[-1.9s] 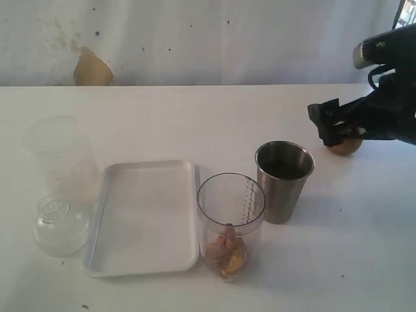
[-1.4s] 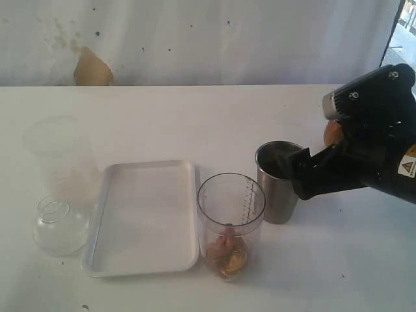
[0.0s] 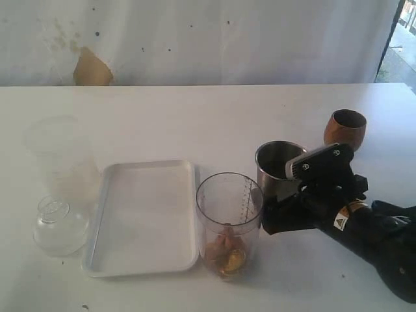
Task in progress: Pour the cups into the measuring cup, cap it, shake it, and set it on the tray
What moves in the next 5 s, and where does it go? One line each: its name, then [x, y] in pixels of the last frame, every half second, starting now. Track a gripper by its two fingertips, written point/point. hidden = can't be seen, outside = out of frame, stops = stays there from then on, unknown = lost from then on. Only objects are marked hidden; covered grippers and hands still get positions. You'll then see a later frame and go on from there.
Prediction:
stainless steel cup: [283, 182] [283, 182] [281, 179] [287, 175] [293, 172] [285, 134] [270, 110] [269, 101] [264, 109] [253, 116] [249, 109]
robot's right gripper: [257, 197]/[309, 174] [251, 191]/[301, 171] [247, 186]/[297, 168] [256, 181]/[299, 168] [265, 177]/[302, 168] [252, 142]/[290, 128] [240, 122]/[277, 95] [238, 121]/[274, 97] [238, 128]/[264, 97] [227, 144]/[246, 107] [225, 145]/[238, 99]

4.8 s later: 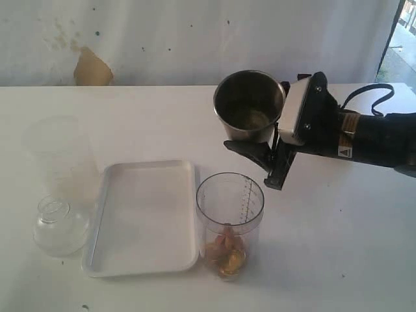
stainless steel cup: [250, 112] [247, 104] [245, 103] [243, 108] [237, 120] [233, 129] [234, 131] [234, 132] [235, 130] [235, 125] [248, 96]
robot's right gripper: [223, 144]/[239, 100] [222, 138]/[234, 91] [220, 136]/[231, 88] [219, 136]/[229, 86] [218, 147]/[222, 98] [219, 150]/[220, 100] [222, 150]/[220, 102] [227, 144]/[223, 97] [228, 142]/[222, 96] [227, 140]/[222, 93] [218, 137]/[229, 89]

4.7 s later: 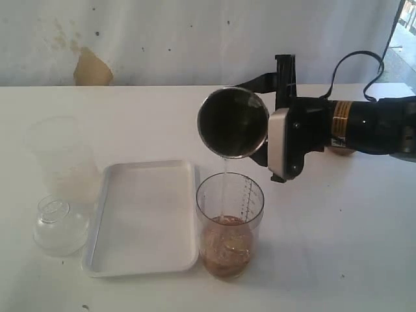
stainless steel cup: [234, 122] [258, 78] [260, 100] [262, 122] [265, 144] stops
robot's right gripper: [224, 141]/[224, 91] [227, 100]/[256, 72] [245, 135]/[274, 121] [243, 146]/[271, 132] [240, 155]/[267, 140] [238, 156]/[269, 138] [236, 153]/[274, 131] [236, 132]/[276, 110] [235, 116]/[277, 95] [268, 40]/[270, 39] [404, 9]/[404, 9]

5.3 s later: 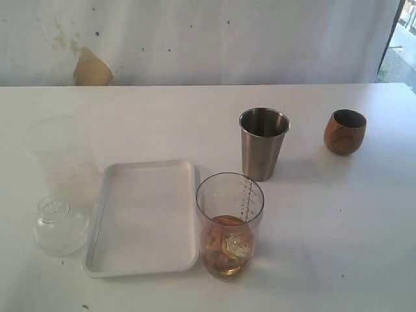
robot's left gripper: outside outside outside outside outside outside outside outside outside outside [13, 192]/[42, 195]

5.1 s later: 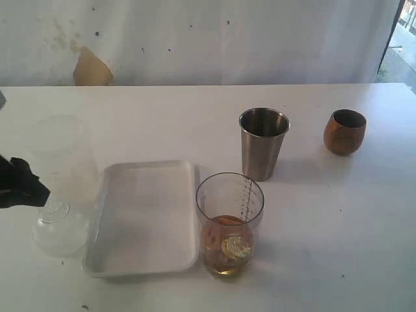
clear domed lid: [61, 226] [61, 226] [61, 226] [61, 226] [62, 226] [61, 233] [81, 209] [139, 160] [235, 160] [256, 168] [250, 173]
white rectangular tray: [144, 218] [144, 218] [144, 218] [144, 218] [144, 218] [145, 218] [154, 217] [161, 217] stops
clear measuring cup: [229, 225] [229, 225] [229, 225] [229, 225] [229, 225] [229, 225] [241, 225] [249, 225] stops
robot's left gripper: [20, 193]/[50, 198] [17, 188]/[49, 193] [42, 201]/[77, 212] [43, 200]/[80, 209] [43, 208]/[79, 215] [44, 212]/[71, 218] [64, 183]/[90, 193] [105, 124]/[133, 135] [221, 132]/[251, 150] [241, 144]/[270, 166] [240, 132]/[270, 153]

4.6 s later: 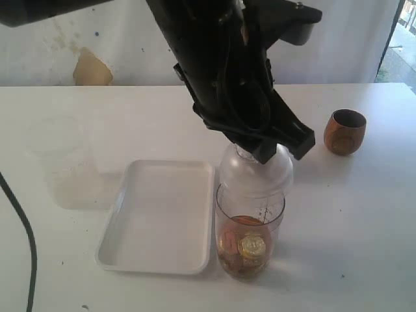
clear domed lid: [256, 168] [248, 174] [246, 183] [248, 187] [250, 192] stops
robot's left gripper: [242, 139]/[271, 160] [234, 142]/[262, 164] [231, 149]/[259, 172] [232, 153]/[261, 175] [239, 155]/[263, 182] [243, 157]/[266, 184] [239, 158]/[265, 188] [233, 152]/[269, 193] [237, 148]/[273, 189] [239, 128]/[272, 164] [262, 146]/[262, 146]

